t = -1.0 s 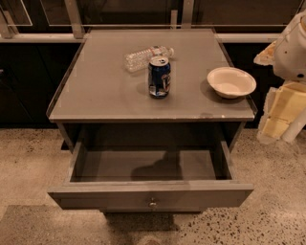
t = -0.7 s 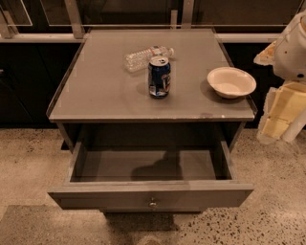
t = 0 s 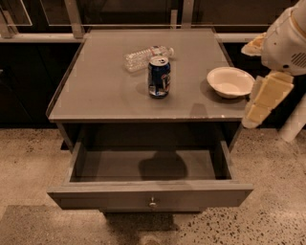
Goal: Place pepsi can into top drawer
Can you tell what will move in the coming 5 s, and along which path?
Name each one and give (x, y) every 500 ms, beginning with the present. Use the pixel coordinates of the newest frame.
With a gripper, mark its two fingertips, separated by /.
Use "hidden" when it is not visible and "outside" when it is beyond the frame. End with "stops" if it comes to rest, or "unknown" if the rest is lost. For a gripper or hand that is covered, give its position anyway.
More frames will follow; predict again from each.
robot gripper: (248, 124)/(242, 51) (225, 106)/(224, 42) (219, 100)/(219, 38) (201, 94)/(202, 37) (176, 88)/(176, 35) (159, 89)/(157, 38) (152, 93)/(149, 46) (150, 94)/(148, 51) (145, 86)/(145, 59) (145, 85)/(144, 63) (146, 81)/(145, 60)

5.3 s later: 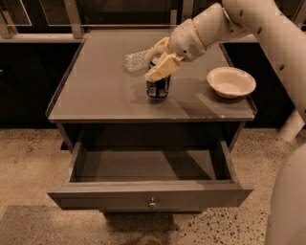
blue pepsi can: (159, 78) (178, 80) (195, 90) (200, 114) (202, 122) (201, 140) (197, 160) (193, 157) stops
robot gripper: (147, 78)/(146, 58) (164, 77)/(165, 57) (178, 86)/(185, 64) (185, 109)/(193, 88) (186, 117)/(195, 96) (187, 132)/(198, 115) (185, 151)/(196, 137) (183, 149)/(193, 136) (182, 150)/(193, 138) stops

